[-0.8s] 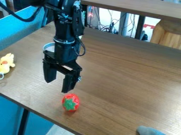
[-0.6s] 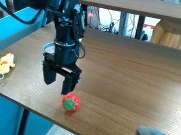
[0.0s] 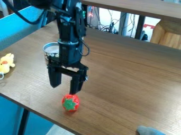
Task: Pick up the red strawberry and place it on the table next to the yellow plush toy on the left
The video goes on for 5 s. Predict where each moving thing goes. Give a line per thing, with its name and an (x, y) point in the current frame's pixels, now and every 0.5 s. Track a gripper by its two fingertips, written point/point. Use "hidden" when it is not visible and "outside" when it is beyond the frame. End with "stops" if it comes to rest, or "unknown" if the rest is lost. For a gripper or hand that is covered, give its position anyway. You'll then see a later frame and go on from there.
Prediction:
red toy strawberry: (71, 103) (70, 103) (69, 103) (60, 101) (21, 101) (8, 95) (14, 87) (19, 80) (25, 80) stops
black robot gripper: (56, 86)/(73, 94) (60, 94)/(78, 102) (60, 100)/(78, 107) (52, 101)/(70, 108) (16, 100)/(31, 108) (2, 94)/(18, 101) (8, 86)/(23, 93) (14, 78)/(29, 85) (18, 81)/(34, 87) (24, 67)/(41, 75) (55, 76)/(72, 88)

